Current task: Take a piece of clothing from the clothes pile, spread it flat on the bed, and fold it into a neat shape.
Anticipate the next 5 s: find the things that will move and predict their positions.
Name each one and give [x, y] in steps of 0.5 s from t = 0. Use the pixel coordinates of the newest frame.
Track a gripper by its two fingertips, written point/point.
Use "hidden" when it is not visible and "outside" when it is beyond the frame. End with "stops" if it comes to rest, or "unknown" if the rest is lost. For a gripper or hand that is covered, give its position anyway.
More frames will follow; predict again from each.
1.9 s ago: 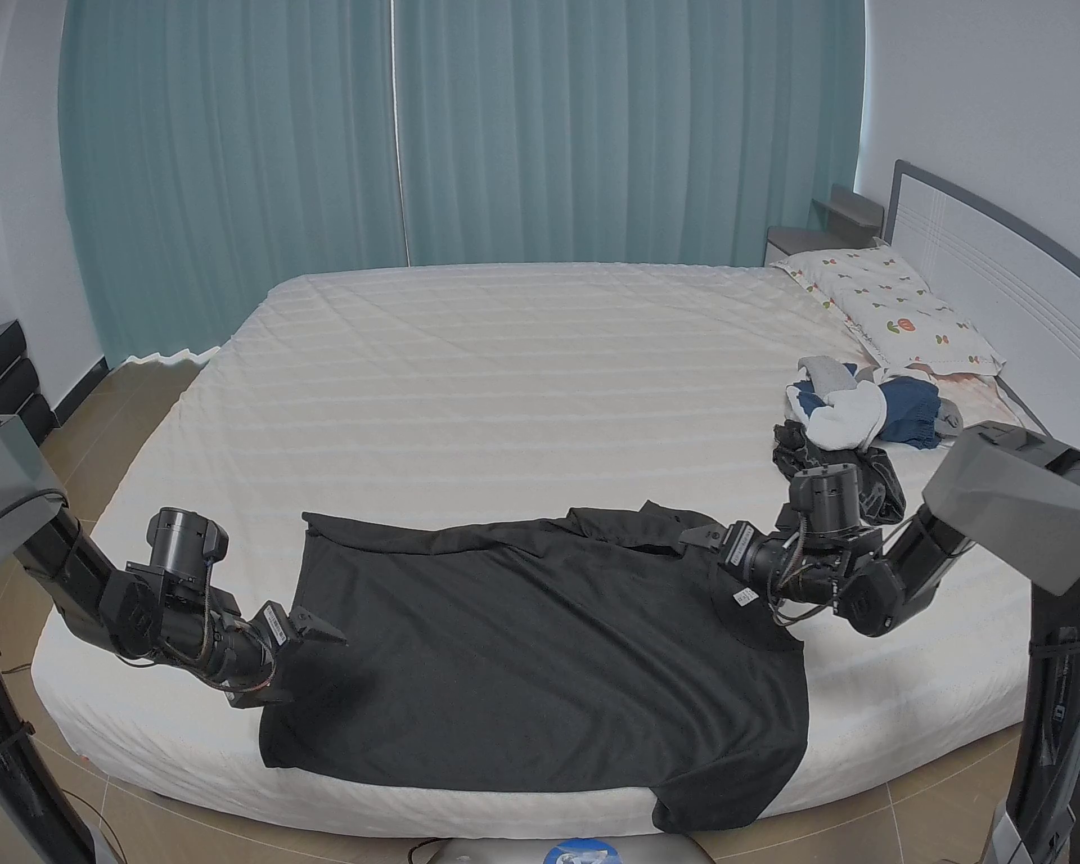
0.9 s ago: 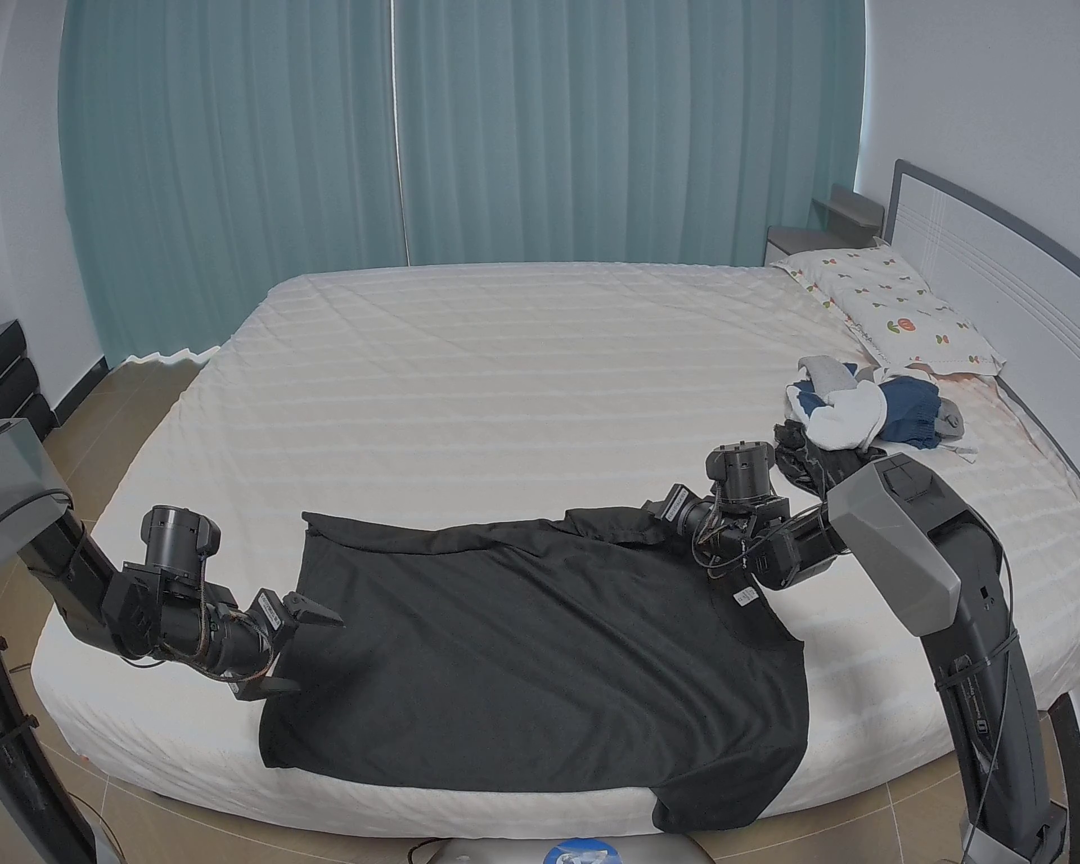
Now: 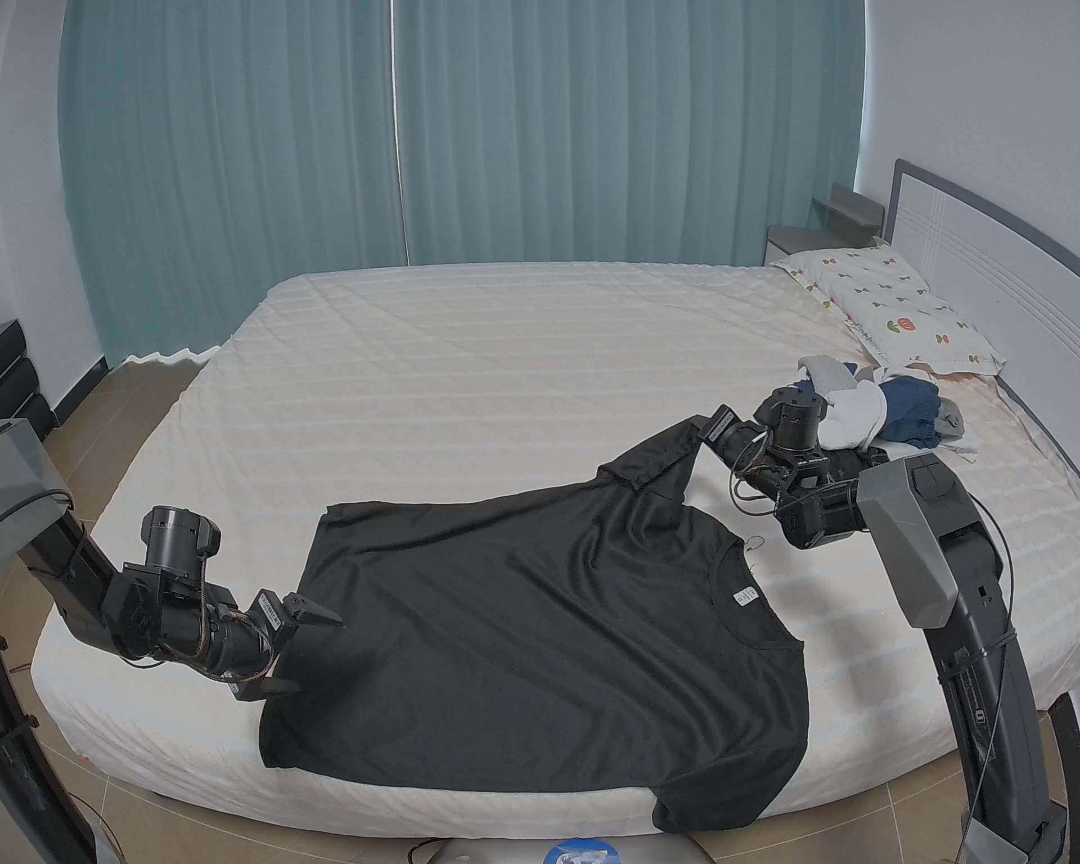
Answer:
black T-shirt: [555, 641] [553, 646] [553, 646] [557, 641] [562, 635] [567, 629] [565, 632] [564, 633] [564, 633] [564, 615] [564, 600]
robot's left gripper: [299, 684]/[340, 622] [299, 684]/[340, 623] [298, 687]/[340, 626] [299, 688]/[341, 627] [299, 688]/[341, 627] [299, 688]/[340, 627] [299, 688]/[340, 627] [298, 690]/[340, 630] [288, 695]/[335, 643] [279, 716]/[332, 672] [274, 710]/[330, 670]
robot's right gripper: [695, 413]/[698, 416] [673, 443]/[713, 475] [693, 473]/[736, 501] [699, 502]/[714, 510] [742, 463]/[744, 465] [762, 449]/[765, 451] [740, 459]/[781, 486] [762, 515]/[803, 549] [789, 583]/[826, 627] [799, 637]/[833, 681] [783, 658]/[822, 697]

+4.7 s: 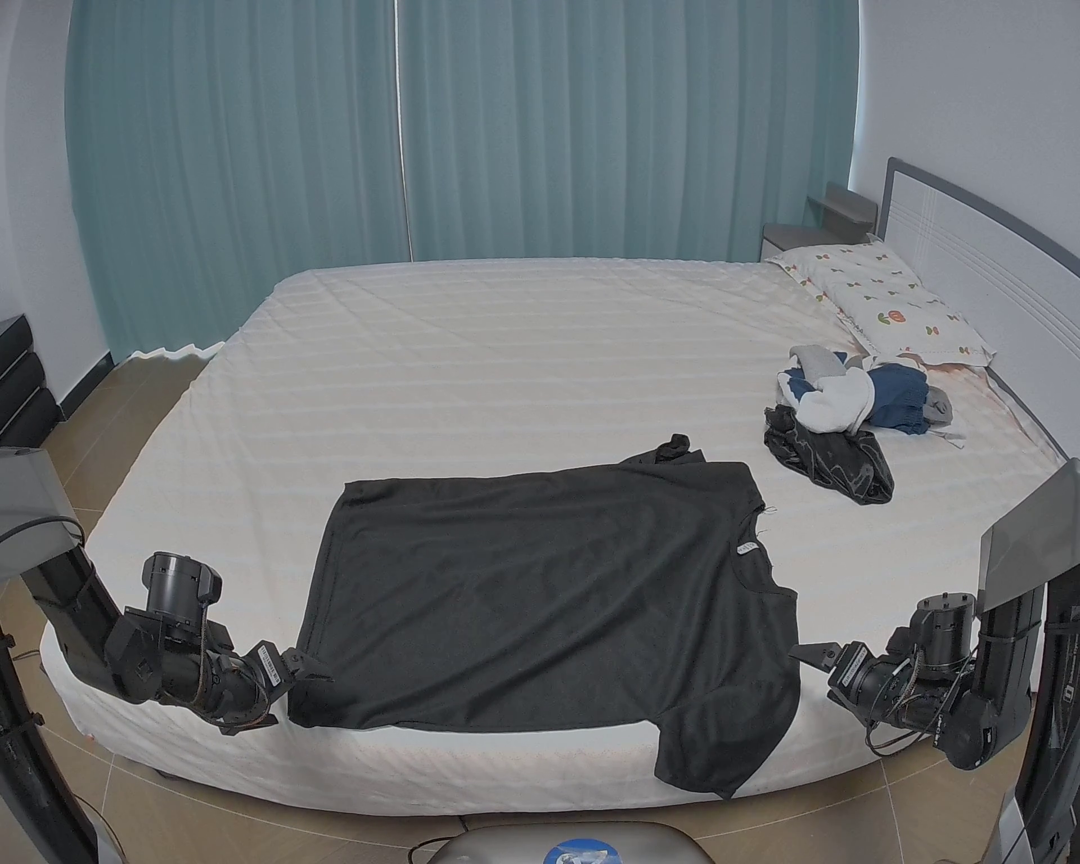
black T-shirt: [564, 602] [564, 599] [564, 599] [564, 599] [564, 599] [564, 599] [565, 599] [569, 606] [571, 617] [571, 630] [572, 643]
robot's left gripper: [278, 717]/[330, 674] [276, 699]/[332, 661] [281, 722]/[339, 686] [298, 702]/[342, 676] [305, 702]/[309, 701] [305, 705]/[308, 703] [304, 710]/[307, 708] [304, 732]/[308, 731] [299, 734]/[316, 728] [274, 718]/[337, 684] [283, 703]/[341, 664]
robot's right gripper: [795, 646]/[831, 687] [779, 661]/[818, 700] [778, 670]/[818, 709] [776, 658]/[815, 698] [765, 667]/[808, 699] [771, 670]/[804, 689] [807, 686]/[809, 687] [840, 694]/[842, 695] [830, 690]/[841, 695] [822, 662]/[857, 693] [820, 602]/[854, 634]

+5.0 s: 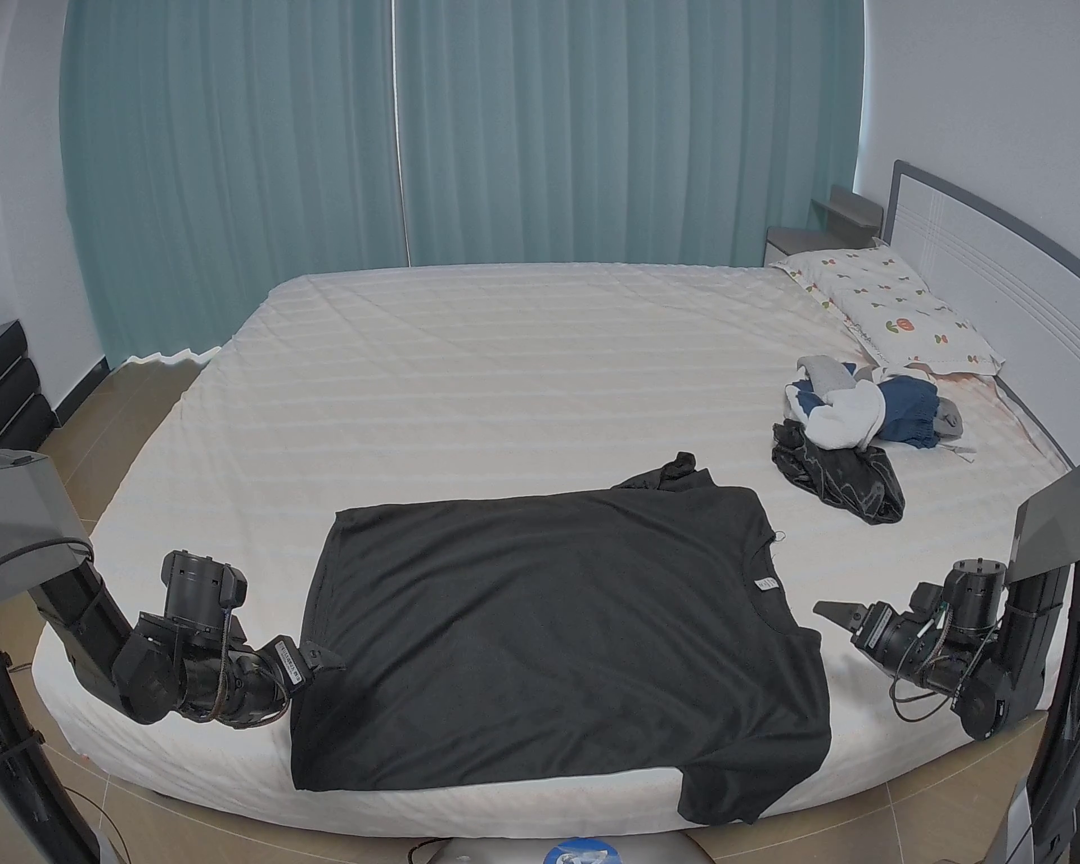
black T-shirt: [572, 643] [572, 668] stops
robot's left gripper: [283, 703]/[341, 664] [292, 702]/[349, 661] [307, 700]/[361, 657] [312, 705]/[366, 661] stops
robot's right gripper: [820, 602]/[854, 634] [768, 501]/[811, 536] [695, 431]/[747, 463] [671, 462]/[724, 489] [697, 494]/[716, 504] [718, 473]/[721, 475] [728, 473]/[775, 499] [730, 500]/[770, 519] [767, 548]/[770, 549] [765, 552]/[779, 555] [730, 487]/[783, 510]

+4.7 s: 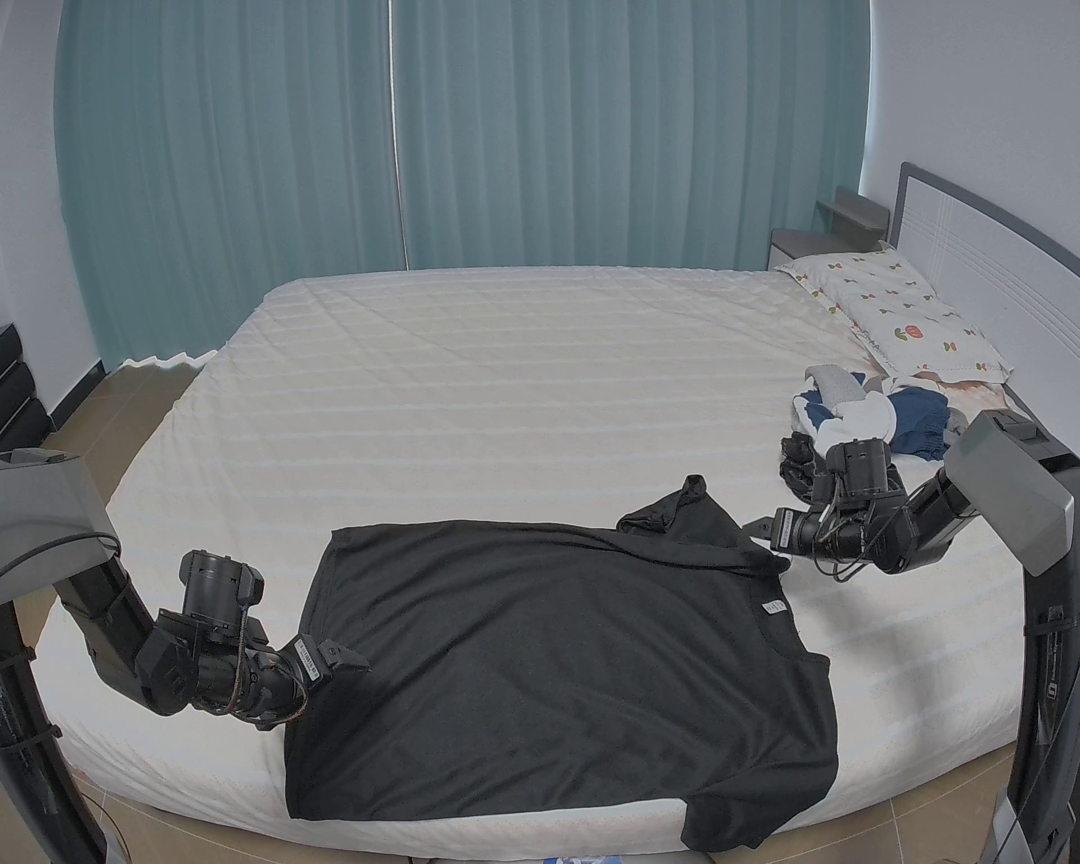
robot's left gripper: [313, 709]/[367, 665] [313, 709]/[367, 665] [313, 710]/[367, 667] [313, 710]/[367, 667] [312, 711]/[367, 667] [312, 711]/[367, 667] [313, 711]/[367, 667] [312, 712]/[366, 669] [312, 713]/[367, 669] [313, 693]/[363, 643] [322, 561]/[362, 502]
robot's right gripper: [747, 523]/[798, 536] [714, 493]/[766, 516] [704, 503]/[754, 526] [734, 472]/[736, 474] [716, 477]/[747, 494] [705, 499]/[744, 519] [729, 490]/[732, 491] [741, 417]/[744, 419] [723, 453]/[752, 467] [732, 462]/[781, 484] [767, 496]/[815, 525]

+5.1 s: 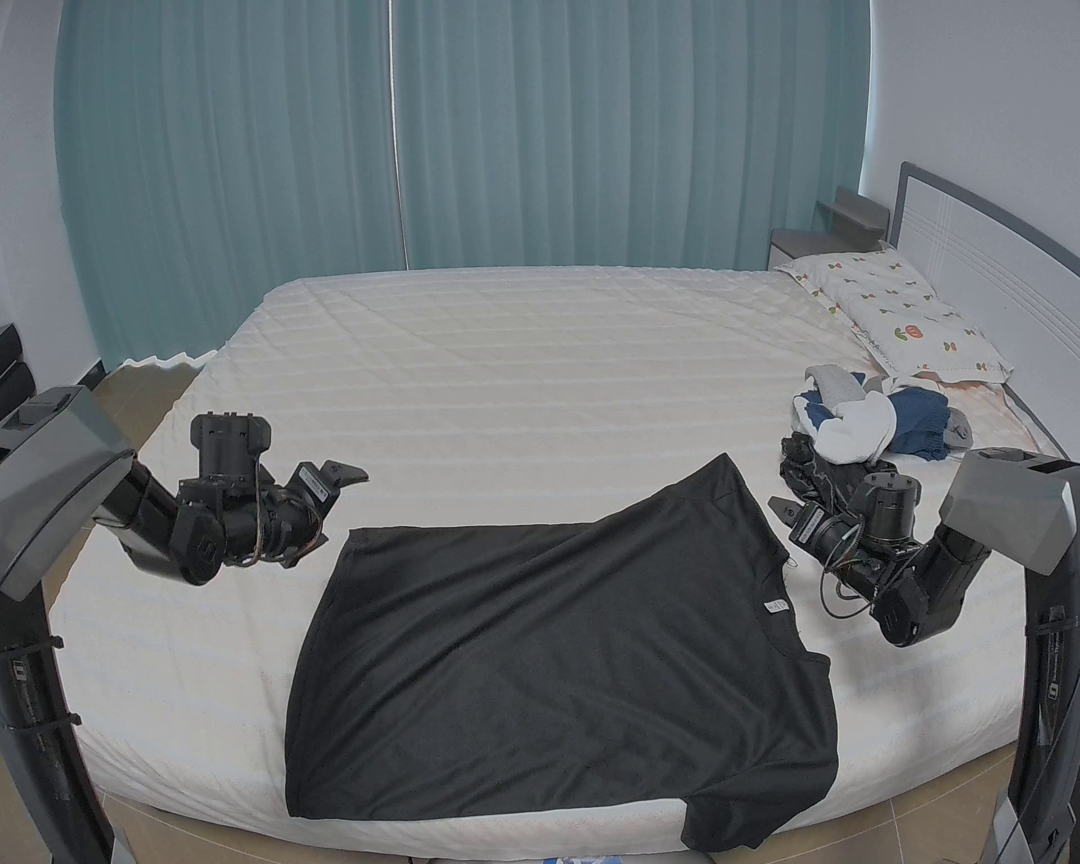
black T-shirt: [577, 668] [577, 668] [577, 668] [577, 668] [573, 666] [569, 665] [566, 664] [567, 665] [567, 637] [566, 609] [565, 603]
robot's left gripper: [326, 534]/[365, 475] [336, 530]/[375, 481] [345, 551]/[388, 509] [354, 528]/[356, 525] [336, 507]/[339, 505] [322, 509]/[324, 506] [317, 514]/[326, 504] [306, 550]/[342, 499] [302, 613]/[339, 558] [303, 666]/[352, 625] [296, 702]/[356, 683]
robot's right gripper: [776, 496]/[822, 529] [815, 503]/[841, 556] [821, 518]/[843, 571] [818, 523]/[841, 575] [818, 524]/[840, 577] [818, 526]/[840, 579] [817, 528]/[840, 581] [819, 535]/[842, 588] [816, 552]/[842, 604] [809, 562]/[837, 612] [805, 567]/[833, 616]

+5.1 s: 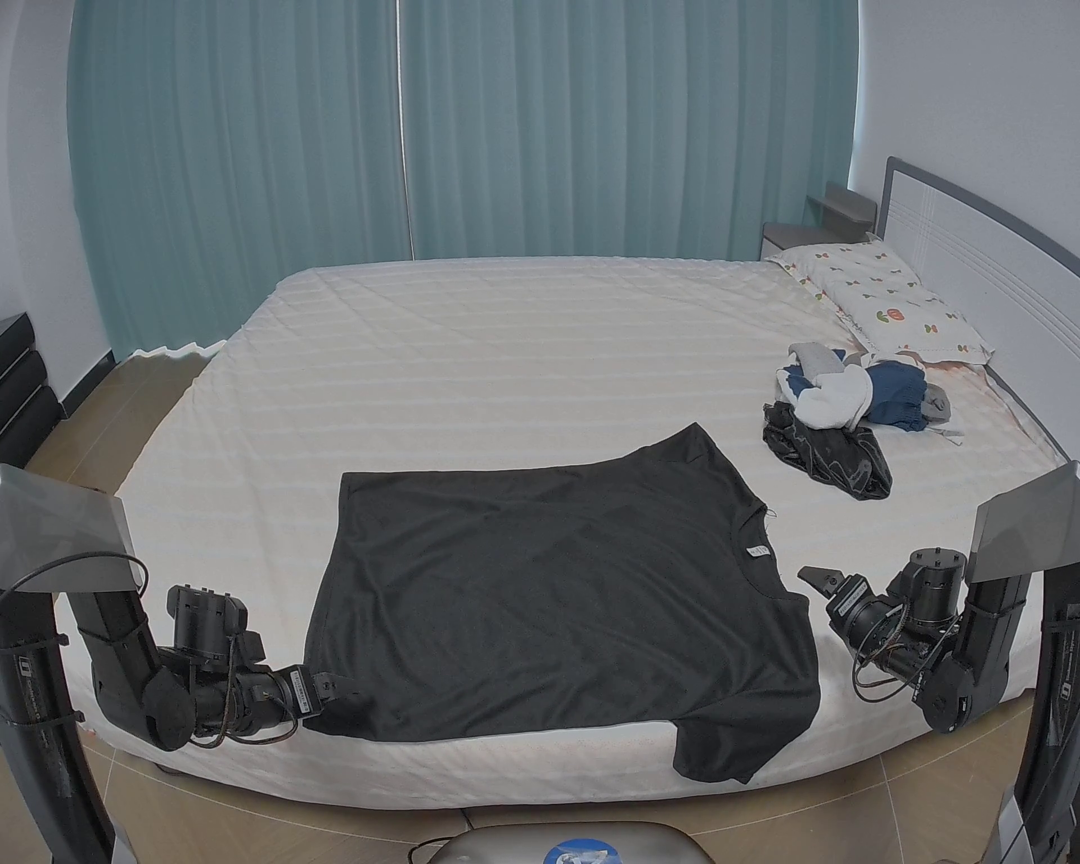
robot's left gripper: [297, 703]/[357, 685] [300, 698]/[363, 687] [322, 703]/[354, 700] [328, 700]/[332, 699] [326, 684]/[330, 682] [325, 681]/[328, 679] [325, 671]/[328, 668] stops
robot's right gripper: [805, 567]/[833, 616] [804, 567]/[833, 616] [805, 566]/[833, 616] [793, 611]/[832, 645] [785, 649]/[829, 670] [795, 625]/[797, 627] [779, 575]/[782, 576] [776, 565]/[817, 587] [775, 628]/[815, 641] [753, 647]/[793, 655] [784, 650]/[787, 650]

